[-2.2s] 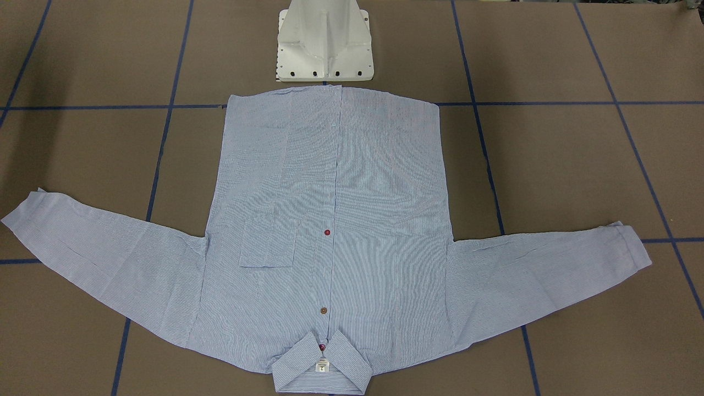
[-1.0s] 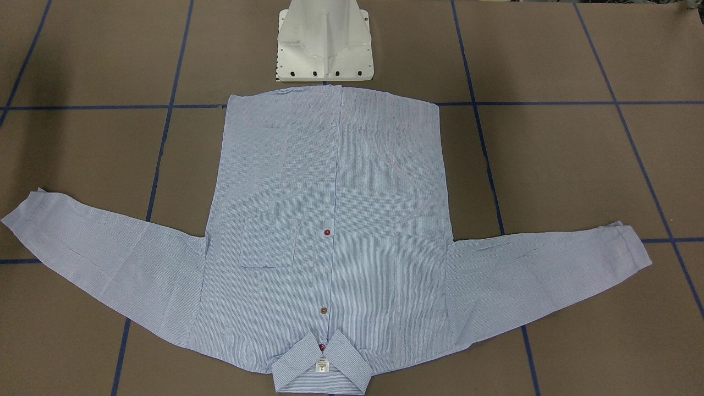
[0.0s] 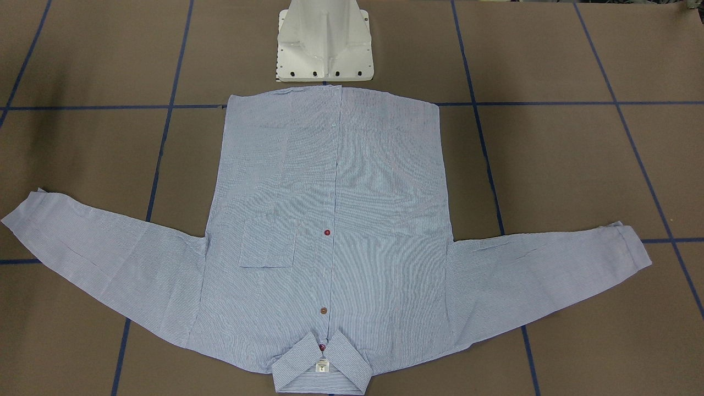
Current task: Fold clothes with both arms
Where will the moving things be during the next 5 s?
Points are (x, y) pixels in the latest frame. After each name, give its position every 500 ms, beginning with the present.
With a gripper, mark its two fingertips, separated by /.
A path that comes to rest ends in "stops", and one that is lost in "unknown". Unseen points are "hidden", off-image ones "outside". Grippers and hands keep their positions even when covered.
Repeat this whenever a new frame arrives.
light blue striped shirt: (328, 241) (328, 241) (328, 241) (328, 241) (328, 241) (328, 241) (329, 241) (335, 241) (341, 241) (348, 241) (355, 240)
robot's right gripper: outside (15, 190)/outside (47, 198)/(14, 196) (44, 196)/(16, 193) (43, 197)/(23, 195) (45, 198)/(26, 196) (37, 199)/(33, 199) (44, 196)/(43, 196) (104, 207)/(103, 207) (259, 232)/(259, 232) (342, 235)/(342, 235)

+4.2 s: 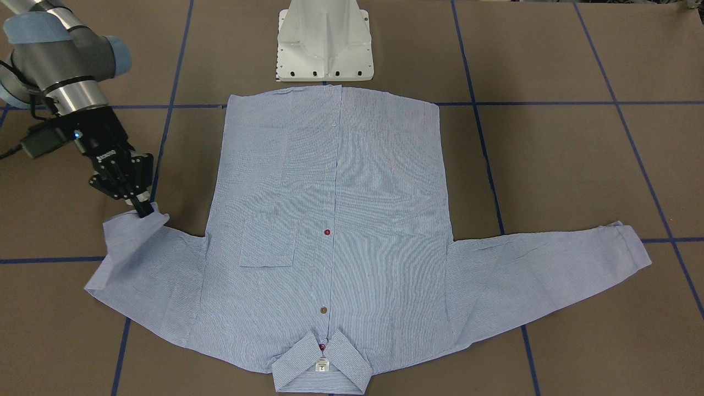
light blue striped shirt: (343, 241) (350, 241) (357, 240) stops
robot's left gripper: outside outside outside outside outside outside outside outside/(689, 156) (687, 200)/(651, 191) (654, 227)/(625, 221) (638, 232)/(616, 228)
robot's right gripper: (142, 215)/(142, 215) (294, 234)/(293, 234) (362, 236)/(361, 236) (386, 229)/(385, 229) (401, 216)/(381, 218) (385, 232)/(339, 233) (230, 225)/(173, 235) (6, 189)/outside outside stops

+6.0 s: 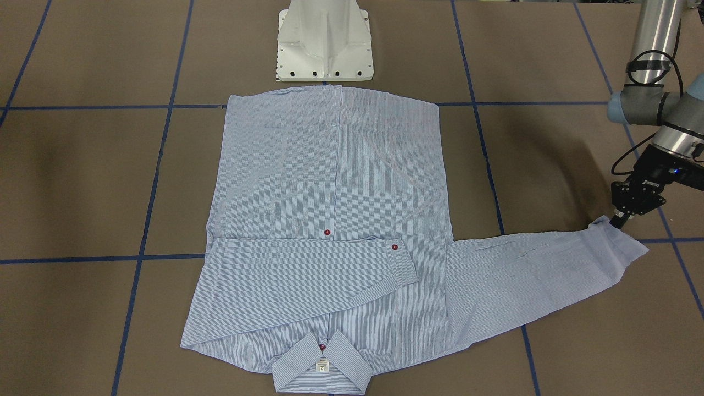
light blue striped shirt: (363, 240) (354, 239) (345, 239) (336, 239) (328, 239) stops
robot's left gripper: (614, 228)/(614, 228) (583, 232)/(583, 232) (459, 225)/(459, 224) (360, 217)/(360, 216) (301, 211)/(301, 210) (282, 196)/(273, 189) (304, 188)/(268, 161) (377, 161)/(339, 135) (452, 129)/(414, 108) (493, 120)/(457, 109) (468, 113)/(437, 108)
robot's right gripper: outside outside outside outside outside outside outside (11, 157)/outside (125, 127)/(83, 138) (195, 105)/(159, 111) (211, 94)/(174, 98)

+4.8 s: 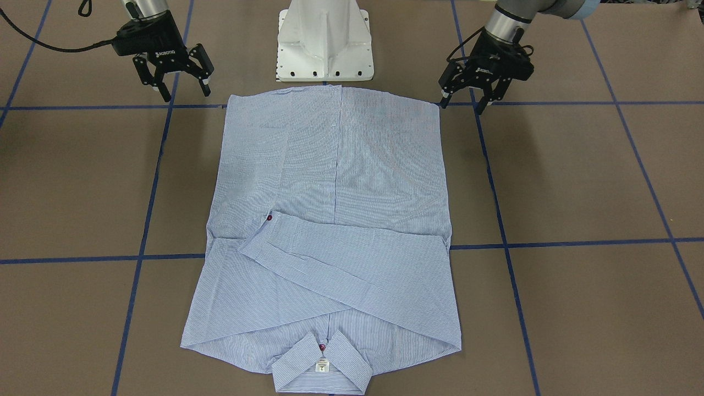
robot's left gripper: (477, 115)/(444, 108) (455, 109)/(426, 106) (442, 114)/(426, 113) (443, 114)/(427, 113) (440, 112)/(428, 111) (432, 110)/(426, 110) (429, 110)/(428, 109) (427, 108)/(426, 108) stops
robot's right gripper: (207, 97)/(171, 102) (227, 92)/(189, 94) (231, 94)/(192, 95) (230, 97)/(191, 98) (230, 98)/(191, 99) (230, 98)/(191, 99) (233, 96)/(196, 97) (236, 97)/(205, 98) (236, 100)/(217, 100) (243, 99)/(224, 100) (246, 103)/(229, 103)

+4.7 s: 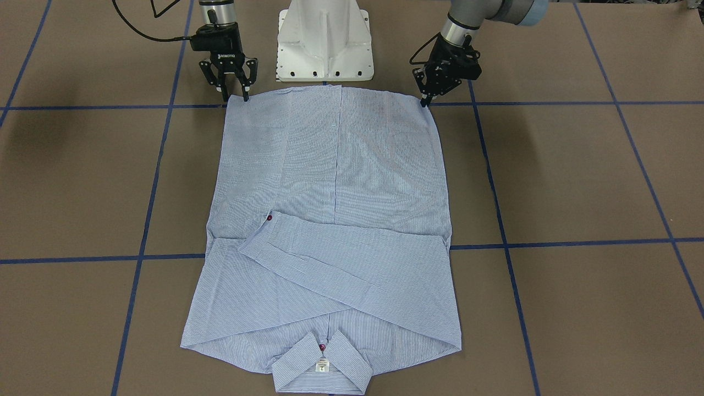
light blue striped shirt: (327, 239) (327, 239) (328, 221) (329, 192) (330, 163) (333, 162) (336, 187) (338, 210) (338, 217) (339, 225) (339, 225)
robot's left gripper: (423, 107)/(423, 107) (423, 107)/(423, 107) (421, 104)/(421, 104) (419, 55)/(419, 55) outside (430, 56)/(430, 55) (448, 103)/(447, 103) (456, 173)/(456, 173) (460, 228)/(459, 228) (462, 241)/(461, 241) (465, 245)/(464, 245)
robot's right gripper: (246, 101)/(227, 102) (242, 104)/(232, 104) (235, 102)/(235, 102) (216, 66)/(215, 66) (199, 28)/(199, 28) (220, 63)/(219, 63) (219, 110)/(218, 110) (216, 182)/(215, 182) (213, 235)/(212, 235) (213, 253)/(213, 252) (206, 260)/(205, 260)

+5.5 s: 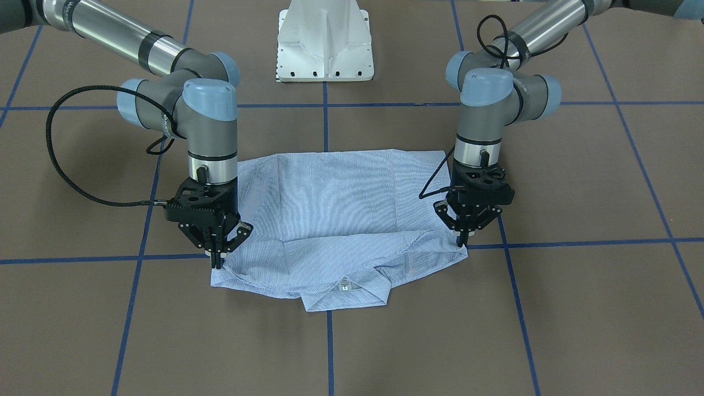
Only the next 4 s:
light blue striped shirt: (339, 225) (338, 225) (337, 225) (336, 225) (336, 225) (336, 225) (336, 225) (356, 227) (378, 229)
robot's left gripper: (461, 245)/(461, 245) (469, 243)/(449, 240) (466, 201)/(427, 191) (452, 160)/(419, 152) (454, 162)/(429, 158) (449, 159)/(425, 156) (440, 158)/(426, 156) (436, 157)/(436, 157) (485, 189)/(484, 189)
robot's right gripper: (219, 267)/(218, 266) (233, 266)/(198, 265) (220, 242)/(172, 244) (221, 236)/(173, 238) (224, 235)/(176, 237) stops

